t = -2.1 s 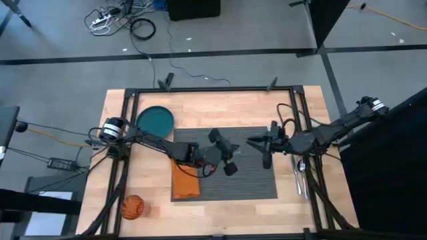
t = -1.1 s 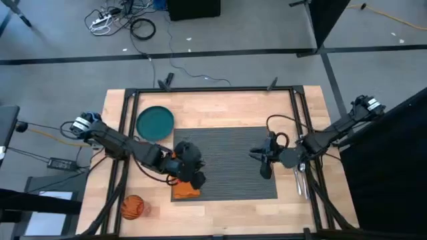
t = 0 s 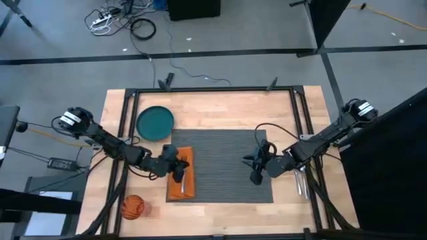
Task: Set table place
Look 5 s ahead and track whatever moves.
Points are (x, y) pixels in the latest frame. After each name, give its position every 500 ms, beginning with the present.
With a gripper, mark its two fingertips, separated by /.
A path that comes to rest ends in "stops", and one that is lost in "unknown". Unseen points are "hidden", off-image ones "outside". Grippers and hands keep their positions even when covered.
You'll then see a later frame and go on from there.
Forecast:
left gripper: (189, 163)/(189, 165) (184, 162)/(184, 164) (181, 160)/(182, 165) (178, 159)/(181, 165) (179, 163)/(182, 170) (181, 168)/(183, 175) (184, 169)/(186, 177) (189, 169)/(191, 177) (189, 168)/(192, 175) (184, 166)/(187, 174) (183, 167)/(186, 175)
right gripper: (243, 157)/(242, 161) (242, 157)/(242, 161) (242, 158)/(242, 162) (242, 159)/(242, 163) (238, 165)/(237, 169) (233, 170)/(232, 175) (241, 167)/(241, 173) (243, 163)/(244, 169) (244, 165)/(244, 169) (242, 168)/(242, 173) (242, 169)/(242, 174)

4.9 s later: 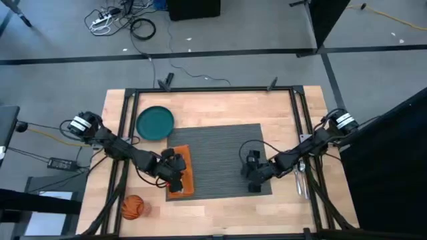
silver knife: (296, 174) (296, 174) (296, 174) (296, 174) (296, 174) (296, 174) (296, 174) (294, 174) (289, 175) (277, 174) (266, 170)
left gripper: (181, 166)/(184, 174) (191, 170)/(194, 178) (206, 173)/(209, 181) (208, 175)/(210, 183) (209, 173)/(211, 181) (211, 172)/(211, 179) (212, 172)/(213, 179) (213, 172)/(214, 179) (214, 172)/(215, 179) (217, 173)/(218, 179) (218, 173)/(218, 179)
right gripper: (242, 169)/(242, 174) (242, 168)/(242, 173) (265, 155)/(264, 161) (276, 162)/(276, 168) (275, 161)/(274, 167) (276, 161)/(276, 166) (287, 167)/(291, 168) (290, 170)/(294, 169) (284, 171)/(286, 170) (273, 171)/(275, 170) (264, 169)/(266, 168)

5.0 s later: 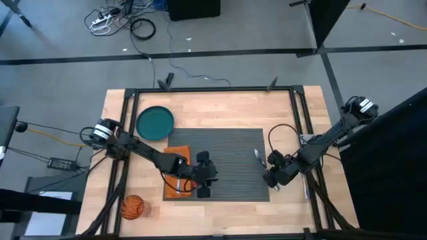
silver knife: (266, 170) (253, 164) (245, 164) stops
right gripper: (264, 169)/(266, 168) (252, 165)/(254, 165) (245, 165)/(247, 165) (245, 164)/(248, 163) (243, 159)/(249, 158) (242, 158)/(248, 157) (244, 154)/(248, 153) (244, 155)/(249, 153) (245, 155)/(249, 154) (251, 156)/(256, 156) (272, 166)/(277, 169)

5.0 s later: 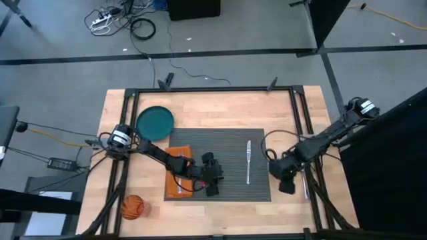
silver spoon: (304, 179) hidden hidden hidden hidden (292, 179) hidden hidden hidden hidden (262, 161)
right gripper: (272, 166)/(276, 169) (298, 180)/(306, 179) (302, 180)/(306, 179) (297, 179)/(299, 178) (291, 177)/(293, 177) (292, 177)/(294, 178) (290, 177)/(292, 178) (289, 177)/(291, 178) (280, 173)/(282, 173) (270, 168)/(272, 169) (261, 164)/(263, 164)

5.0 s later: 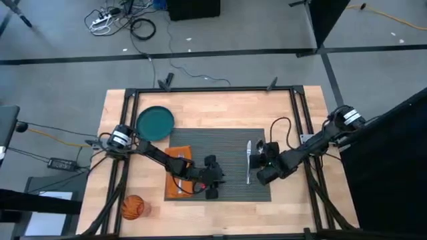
left gripper: (225, 175)/(225, 182) (225, 175)/(225, 182) (225, 175)/(225, 182) (226, 175)/(227, 182) (227, 175)/(227, 182) (227, 175)/(227, 182) (227, 175)/(227, 182) (222, 169)/(222, 176) (197, 139)/(199, 147) (170, 127)/(174, 134) (165, 128)/(169, 134)
right gripper: (261, 164)/(263, 164) (259, 163)/(261, 163) (257, 165)/(262, 165) (257, 170)/(263, 169) (257, 173)/(263, 172) (257, 175)/(263, 174) (256, 175)/(262, 175) (256, 169)/(262, 169) (253, 160)/(259, 161) stops

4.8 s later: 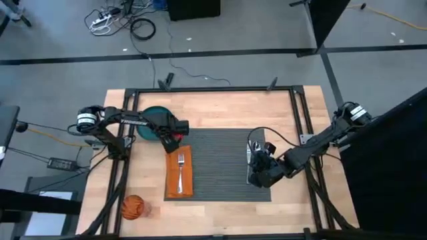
teal plate: (155, 123) (158, 123) (167, 121) (176, 120) (193, 134) (210, 149) (216, 156) (221, 161) stops
left gripper: (165, 127)/(169, 135) (166, 129)/(169, 133) (172, 130)/(175, 133) (179, 131)/(180, 133) (192, 147)/(193, 149) (206, 165)/(207, 167) (210, 171)/(211, 173) (213, 175)/(214, 178) (214, 174)/(212, 183) (189, 175)/(188, 184) (176, 176)/(176, 185)

